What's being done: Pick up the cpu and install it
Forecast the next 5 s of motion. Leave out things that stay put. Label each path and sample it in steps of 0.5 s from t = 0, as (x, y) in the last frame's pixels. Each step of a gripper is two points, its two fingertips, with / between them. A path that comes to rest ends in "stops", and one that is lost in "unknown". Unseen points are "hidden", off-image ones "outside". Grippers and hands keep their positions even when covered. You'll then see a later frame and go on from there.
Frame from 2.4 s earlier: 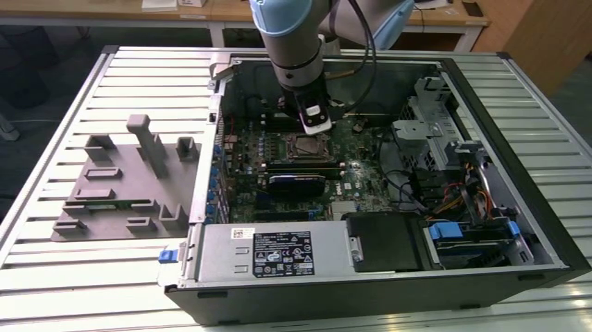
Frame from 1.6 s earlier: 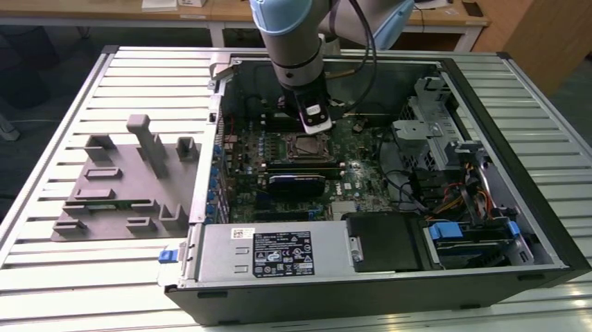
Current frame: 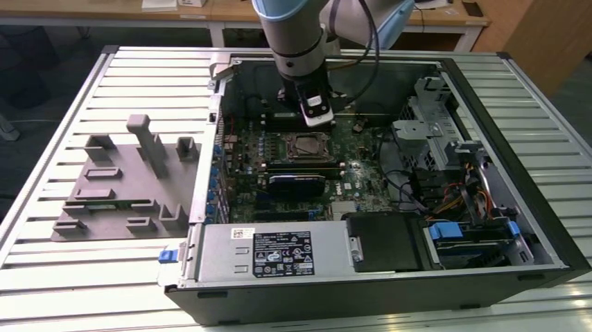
gripper: (317, 123)/(317, 123) (317, 123)/(317, 123) (316, 124)/(316, 123) (315, 125)/(315, 125) (315, 128)/(314, 127) (314, 131)/(314, 131) (314, 135)/(313, 135) (312, 138)/(311, 138) (309, 142)/(309, 142) stops

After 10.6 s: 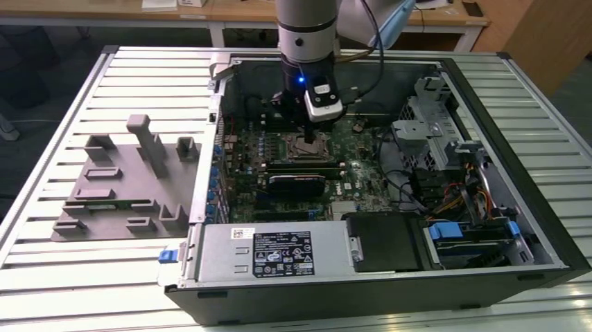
gripper: (310, 141)/(310, 141) (308, 144)/(308, 144) (306, 146)/(306, 146) (305, 146)/(304, 146) (304, 147)/(304, 147) (304, 149)/(304, 149) (304, 149)/(304, 149) (301, 150)/(301, 150) (296, 152)/(295, 152) stops

